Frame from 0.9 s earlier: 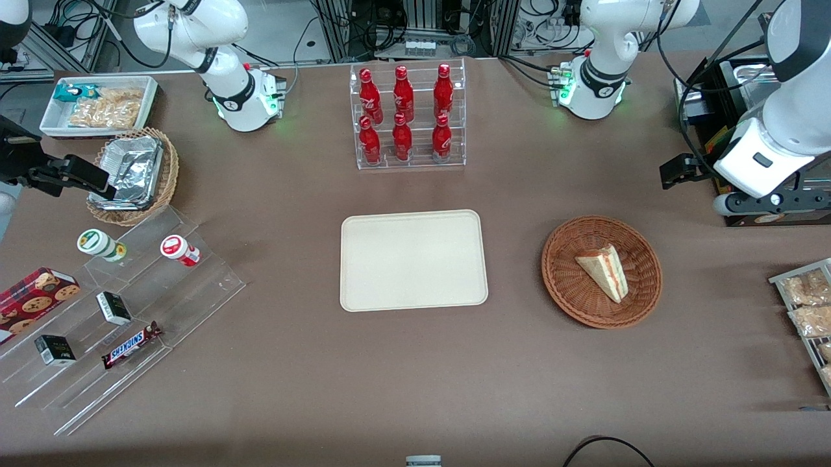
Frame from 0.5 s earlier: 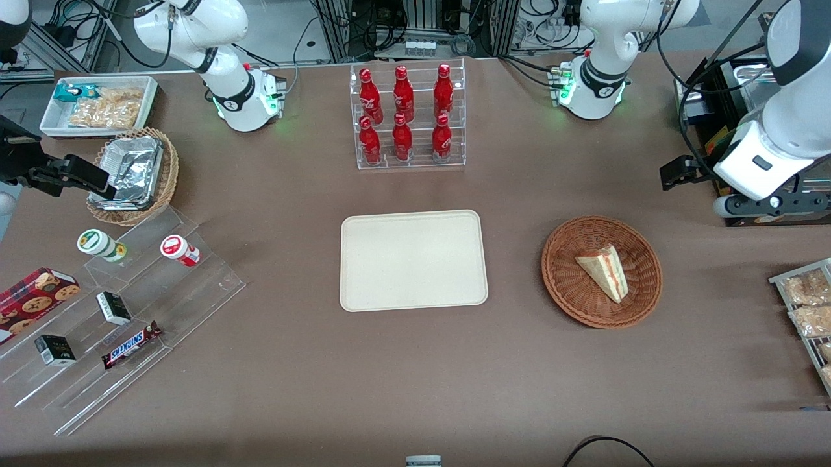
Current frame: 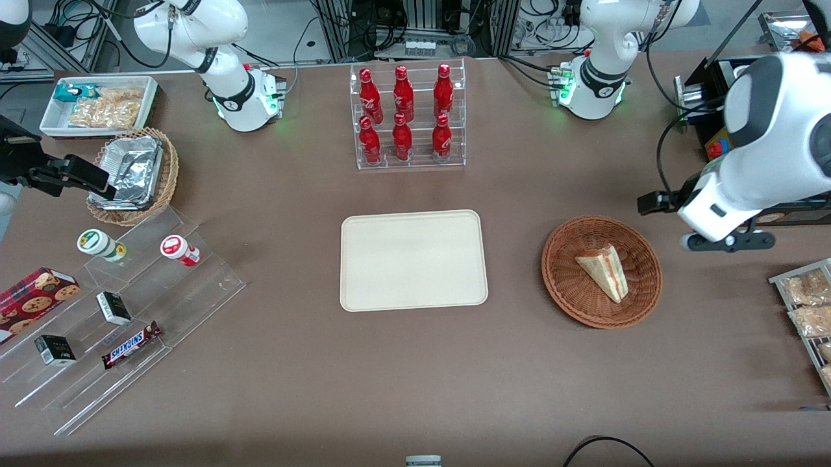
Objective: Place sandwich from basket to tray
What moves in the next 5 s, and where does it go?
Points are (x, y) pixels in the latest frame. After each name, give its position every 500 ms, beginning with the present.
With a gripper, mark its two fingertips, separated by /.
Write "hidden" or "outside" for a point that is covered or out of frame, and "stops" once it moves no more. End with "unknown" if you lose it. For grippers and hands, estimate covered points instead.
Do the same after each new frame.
triangular sandwich: (604, 272) (604, 272) (604, 272) (604, 272) (604, 272) (604, 272) (604, 272) (607, 272) (590, 271) (540, 267) (489, 262)
gripper: (645, 210)/(691, 208) (622, 231)/(663, 227) (610, 245)/(646, 237) (604, 252)/(635, 235) (599, 258)/(625, 236) (595, 263)/(619, 241) (592, 266)/(614, 245) (598, 264)/(607, 256) (603, 252)/(608, 248) (547, 245)/(552, 243) (481, 243)/(486, 242)

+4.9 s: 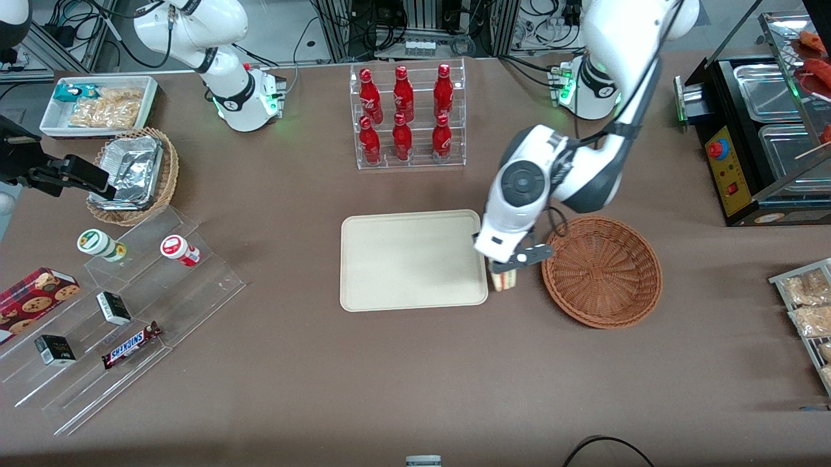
triangular sandwich: (501, 263) (447, 258) (427, 259) (422, 261) (420, 263) stops
gripper: (494, 243)/(500, 242) (439, 239)/(444, 237) (420, 240)/(425, 239) (415, 247)/(420, 245) (408, 249)/(422, 245) (393, 251)/(427, 240) (405, 238)/(441, 225) (467, 247)/(505, 231) (529, 243)/(570, 228) (583, 220)/(628, 212) (637, 199)/(685, 194)

